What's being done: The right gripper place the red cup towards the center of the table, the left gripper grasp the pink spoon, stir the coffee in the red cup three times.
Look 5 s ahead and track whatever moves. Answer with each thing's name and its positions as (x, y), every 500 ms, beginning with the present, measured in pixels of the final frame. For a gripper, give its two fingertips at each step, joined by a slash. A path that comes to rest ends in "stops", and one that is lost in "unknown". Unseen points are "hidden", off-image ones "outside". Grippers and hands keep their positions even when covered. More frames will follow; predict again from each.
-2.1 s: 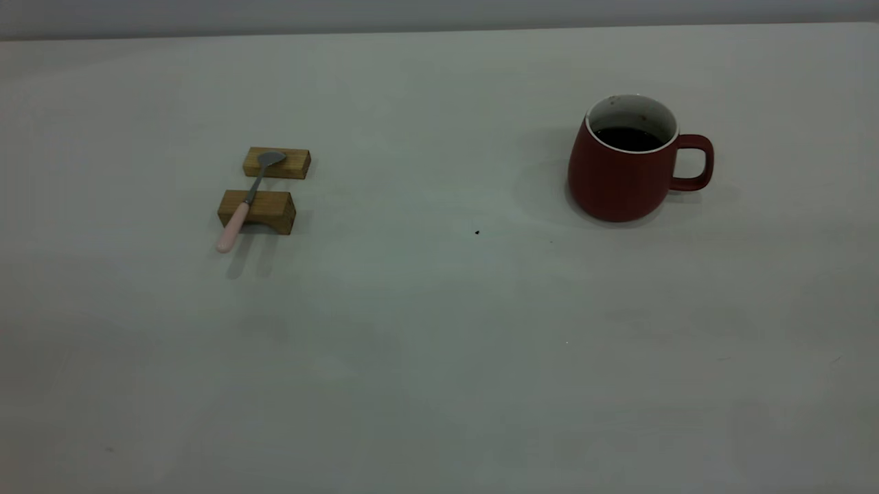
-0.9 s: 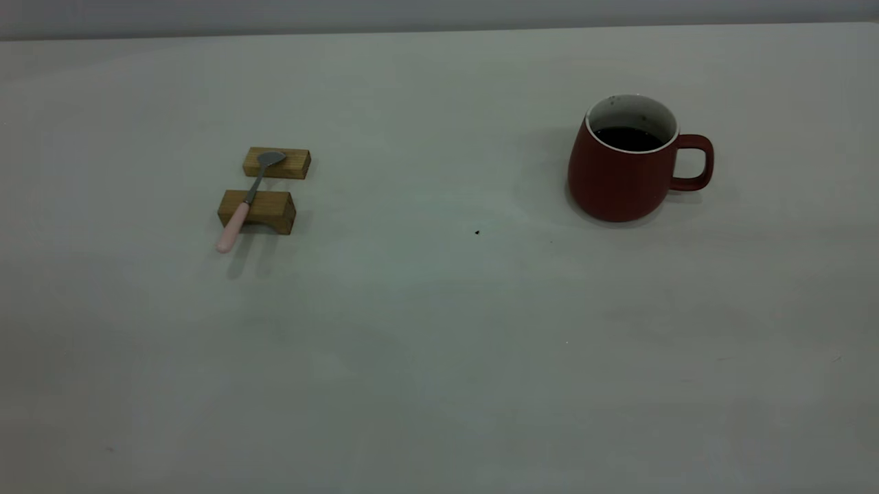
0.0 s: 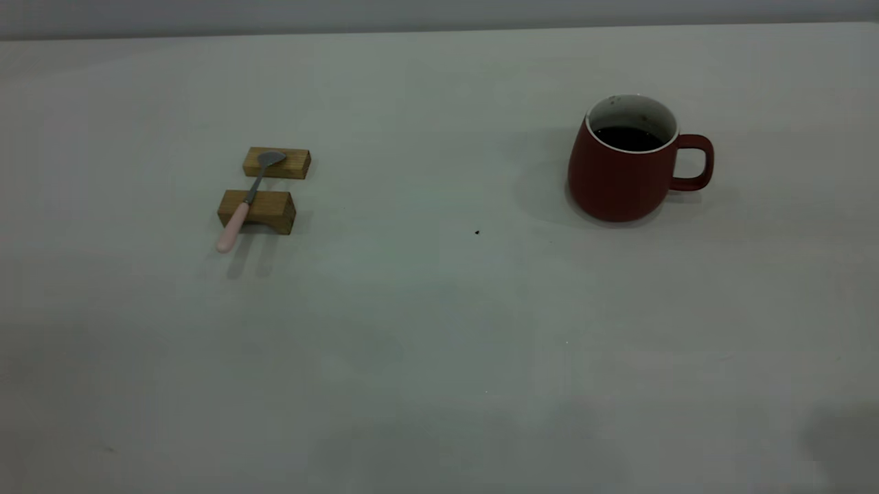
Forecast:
red cup: (630, 158) (630, 158) (630, 158) (610, 156) (562, 150) (487, 159) (445, 165) stops
robot's right gripper: outside (864, 46)/outside (726, 128)/(739, 81) (691, 159)/(705, 119) (617, 181)/(626, 143) (518, 178)/(525, 137) (498, 130)/(518, 97) outside/(640, 21) outside outside outside

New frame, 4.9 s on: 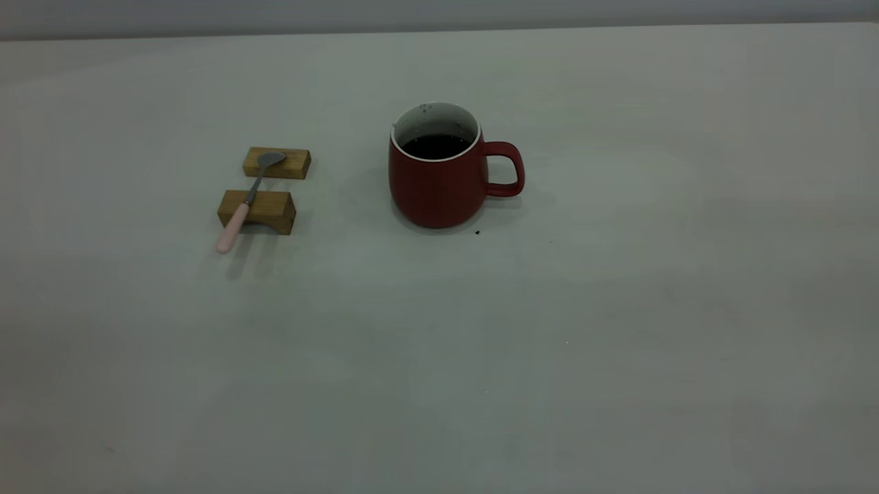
pink-handled spoon: (249, 202) (249, 202) (249, 202) (249, 202) (249, 202) (249, 202) (249, 202) (249, 202) (249, 202) (256, 160) (265, 111)
robot's left gripper: outside outside outside outside outside (56, 130)/(126, 131) (185, 186)/(243, 190) (200, 220)/(256, 223) (210, 245)/(263, 247) (229, 245)/(244, 245) (240, 143)/(256, 141)

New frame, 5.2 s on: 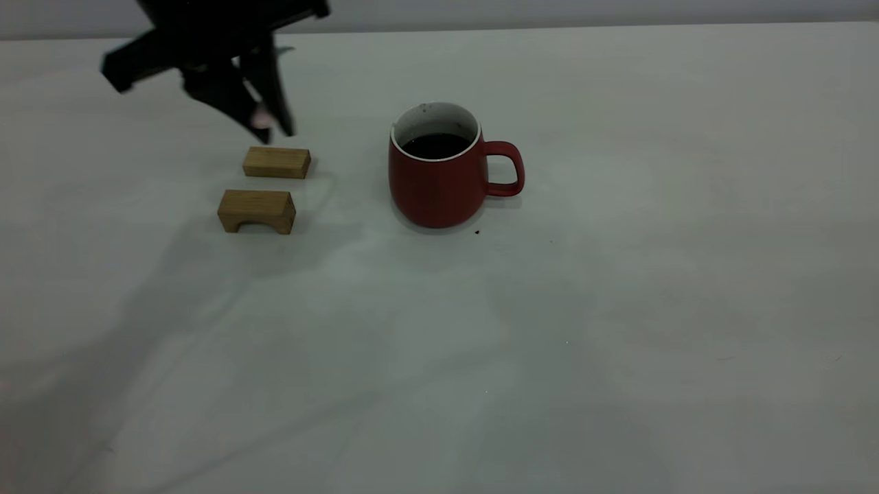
pink-handled spoon: (269, 88) (400, 24) hidden hidden (441, 3) (455, 67) (455, 96) (457, 102) (459, 108) (461, 113) (427, 116)
robot's left gripper: (276, 133)/(293, 127) (424, 53)/(436, 36) outside outside outside (505, 8)/outside (500, 52)/(496, 43) (461, 68)/(457, 60) (483, 73)/(480, 66) (502, 71)/(499, 63) (460, 67)/(457, 60)

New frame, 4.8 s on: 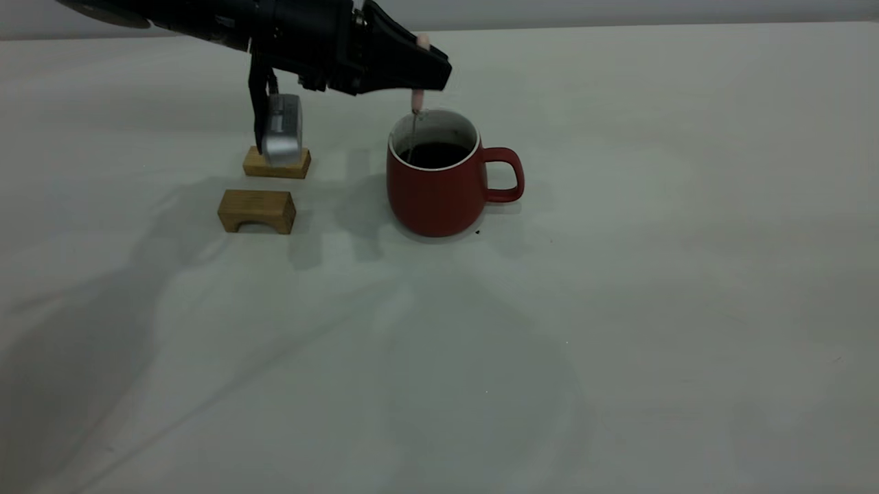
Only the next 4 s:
pink-handled spoon: (416, 115) (449, 117) (415, 121) (432, 141) (440, 134) stops
robot's left gripper: (448, 78)/(445, 71) (484, 81)/(482, 73) (442, 83)/(441, 72) (428, 49)/outside outside outside outside outside outside

